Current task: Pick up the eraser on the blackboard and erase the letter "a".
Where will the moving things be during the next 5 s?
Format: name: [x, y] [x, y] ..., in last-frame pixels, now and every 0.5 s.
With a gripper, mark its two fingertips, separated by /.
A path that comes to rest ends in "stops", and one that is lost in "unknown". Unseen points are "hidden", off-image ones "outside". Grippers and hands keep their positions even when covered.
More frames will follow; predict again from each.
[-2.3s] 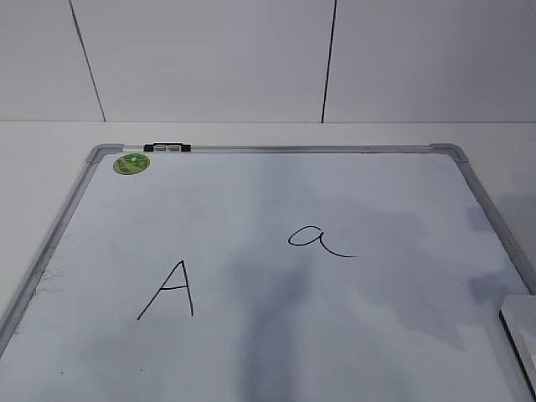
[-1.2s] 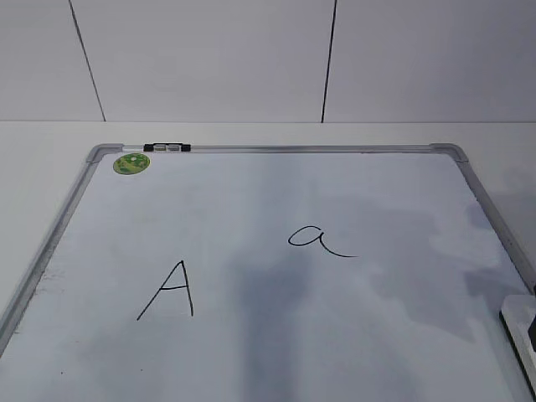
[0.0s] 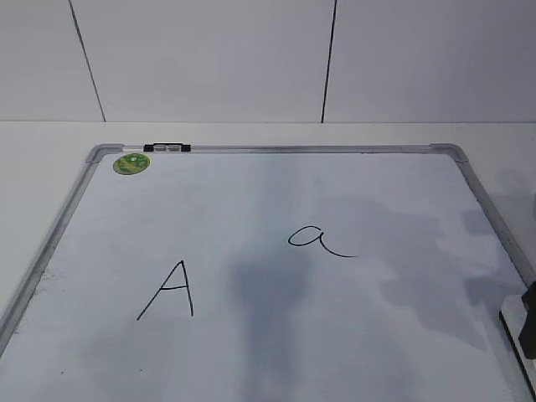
white board eraser: [534, 349] [534, 349] [534, 349] [534, 349] [534, 349] [534, 332] [534, 321] stops
right gripper: [529, 358]/[534, 353] [527, 363]/[534, 357] [525, 368]/[534, 361] [524, 369]/[534, 362] [524, 369]/[534, 362] outside outside outside outside outside outside

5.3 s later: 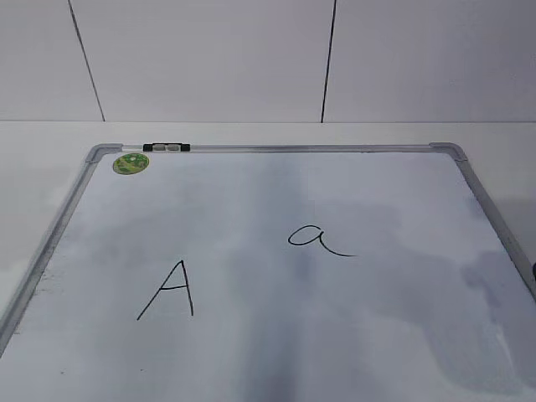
white board eraser: [534, 315] [534, 305] [534, 301] [534, 301] [534, 301] [534, 301] [534, 301] [531, 294] [515, 275] [487, 260] [436, 251]
left gripper: outside [27, 220]/[1, 223] [45, 243]/[18, 245] [48, 245]/[27, 248] [48, 246]/[28, 248] [48, 247]/[29, 249] [49, 250]/[34, 252] [49, 252]/[39, 254] stops
right gripper: outside outside outside outside outside outside outside outside outside [458, 267]/[517, 254] [409, 258]/[463, 242]

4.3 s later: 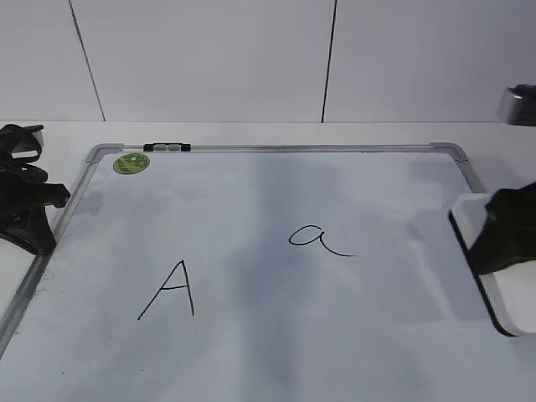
white board eraser: [506, 263] [454, 254] [403, 246] [351, 237] [324, 246] [308, 254] [305, 255] [332, 239] [313, 248] [307, 250] [345, 217]
right gripper: [476, 270]/[534, 258] [426, 261]/[482, 246] [377, 253]/[429, 235] [328, 244]/[375, 223] [301, 254]/[347, 229] [286, 263]/[331, 235] [283, 265]/[328, 236] [309, 247]/[355, 223] [291, 257]/[337, 230] [284, 260]/[330, 231] [322, 225]/[370, 202]

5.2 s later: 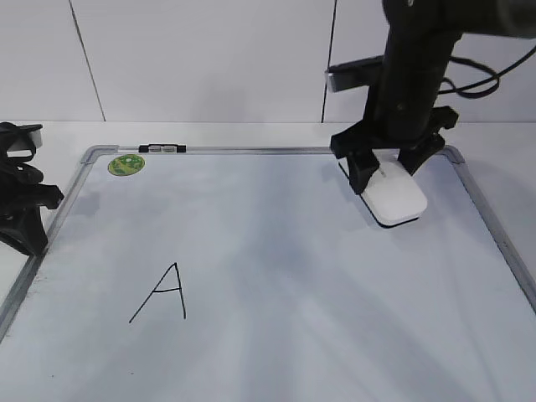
white board eraser: [383, 186] [440, 215] [489, 240] [495, 242] [494, 241] [490, 241] [486, 241] [482, 241] stops
right gripper: [358, 193]/[408, 174] [413, 219]/[469, 206] [460, 242]/[522, 232] [466, 245]/[530, 234] [464, 245]/[528, 234] [461, 245]/[523, 235] [457, 245]/[518, 237] [455, 244]/[514, 237] [459, 235]/[518, 230] [464, 226]/[522, 223] [490, 194]/[534, 190]

